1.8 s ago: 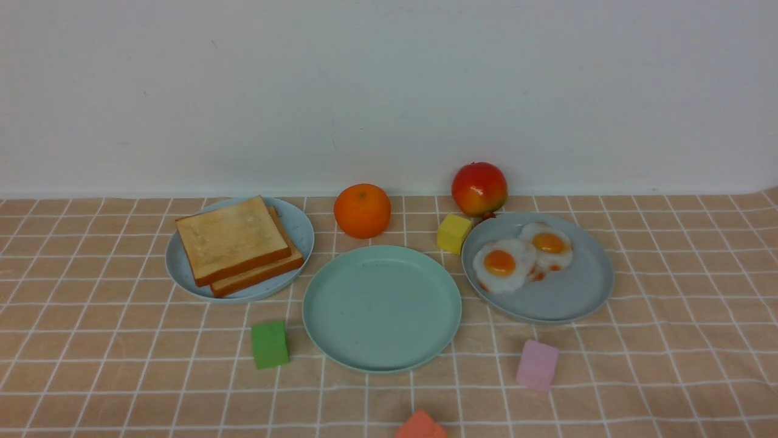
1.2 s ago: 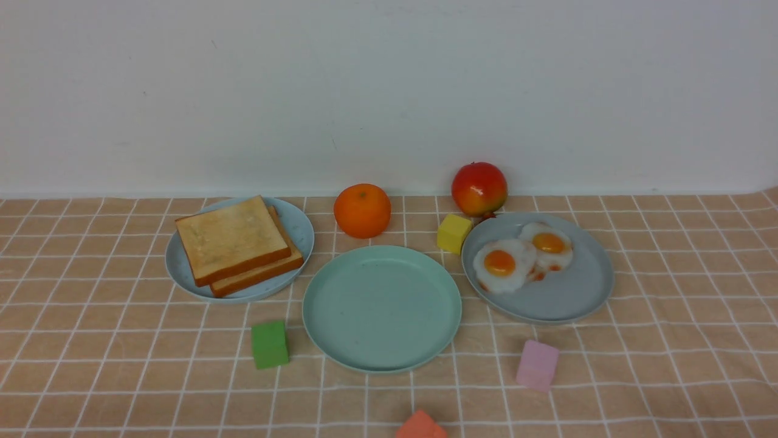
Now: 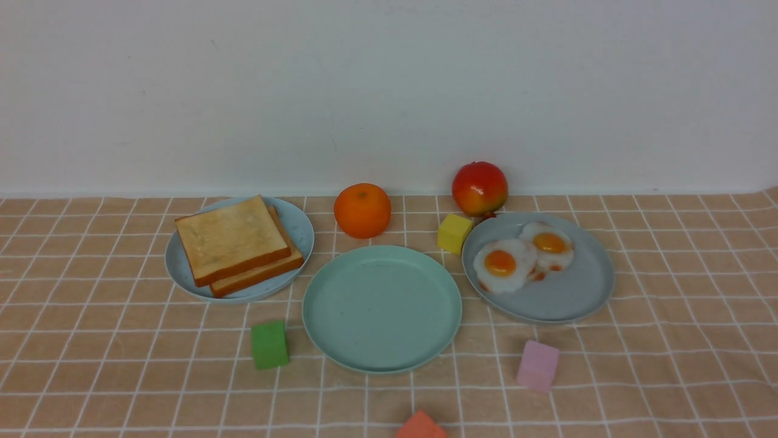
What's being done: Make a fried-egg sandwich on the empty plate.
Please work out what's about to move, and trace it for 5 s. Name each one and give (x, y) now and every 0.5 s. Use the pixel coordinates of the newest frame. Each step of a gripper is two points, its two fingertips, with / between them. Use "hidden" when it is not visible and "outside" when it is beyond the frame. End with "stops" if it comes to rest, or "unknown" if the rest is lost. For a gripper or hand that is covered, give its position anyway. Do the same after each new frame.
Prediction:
toast slice: (233, 240) (233, 240) (233, 240) (233, 240) (233, 240) (233, 240) (233, 240) (228, 229) (270, 215) (348, 256) (376, 292)
robot's left gripper: outside outside outside/(31, 165) (156, 253)/(178, 239) (166, 257)/(199, 232) (177, 255)/(210, 230) (189, 270)/(219, 243) (200, 260)/(211, 250) (188, 188)/(196, 182) (346, 271)/(355, 268) (346, 287)/(355, 283)
robot's right gripper: outside outside outside (663, 334)/(686, 326) (582, 351)/(591, 323) (578, 343)/(587, 316) stops

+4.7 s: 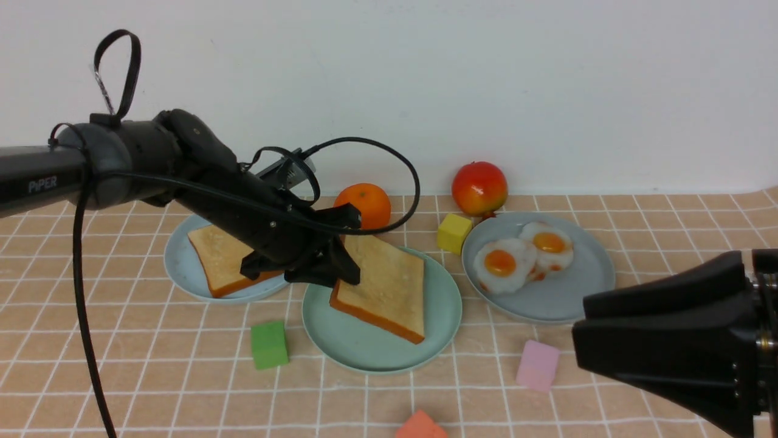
toast slice: (379, 287) (373, 294) (376, 301) (378, 307) stops
fried egg: (503, 265) (503, 265) (503, 265) (503, 265) (503, 265) (503, 265) (501, 265) (521, 257) (512, 263) (502, 269) (502, 268)
robot's left gripper: (348, 281)/(357, 277) (332, 294)/(350, 286) (268, 241)/(314, 226) (282, 243)/(301, 249) (314, 361)/(314, 361) (319, 365)/(319, 365) (317, 383)/(317, 383) (311, 402)/(312, 403) (296, 400)/(297, 401) (226, 413)/(228, 414) (234, 402)/(237, 404)
robot's right gripper: (578, 346)/(587, 319) (578, 342)/(588, 314) (585, 265)/(599, 244) (611, 212)/(644, 216) (558, 226)/(587, 238) (520, 230)/(544, 234) (517, 247)/(537, 250) (539, 250)/(540, 250) (540, 208)/(540, 208) (496, 239)/(501, 239) (517, 247)/(550, 261)

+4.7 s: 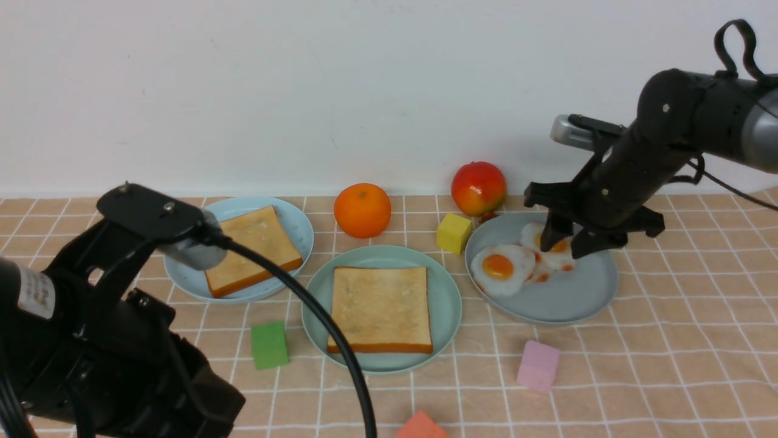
toast slice: (246, 252) (246, 252) (246, 252) (246, 252) (246, 252) (246, 252) (246, 252) (246, 252) (246, 252) (248, 251) (274, 227)
fried egg: (502, 269) (501, 268) (498, 266) (491, 247) (475, 226) (402, 262) (371, 298) stops
robot's left gripper: (229, 408)/(230, 409) (238, 403)/(241, 405) (234, 413)/(238, 416) (233, 413)/(238, 417) (235, 408)/(241, 412) (235, 406)/(242, 412) (255, 342)/(263, 347) (251, 275)/(259, 273) (187, 248)/(210, 227) (201, 280)/(227, 260) (215, 223)/(217, 222)
robot's right gripper: (541, 244)/(569, 251) (505, 244)/(536, 261) (504, 253)/(528, 267) (530, 263)/(531, 263) (511, 212)/(512, 212) (389, 257)/(390, 257) (408, 161)/(439, 171) (552, 110)/(553, 109) (609, 344)/(609, 343) (607, 360)/(607, 359) (608, 365)/(608, 363)

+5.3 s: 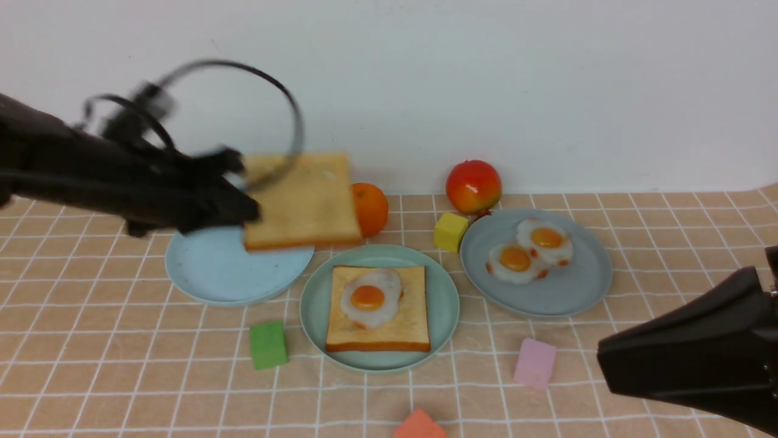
toast slice: (300, 201) (343, 253) (365, 281) (374, 292) stops
robot's left gripper: (254, 215)/(256, 215) (326, 300)/(328, 299) (328, 301)/(340, 297) (302, 282)/(351, 272) (258, 311)/(277, 311) outside outside outside outside outside outside
robot's right gripper: (608, 366)/(608, 363) (613, 392)/(613, 388) outside (670, 353)/(676, 348) outside outside outside stops

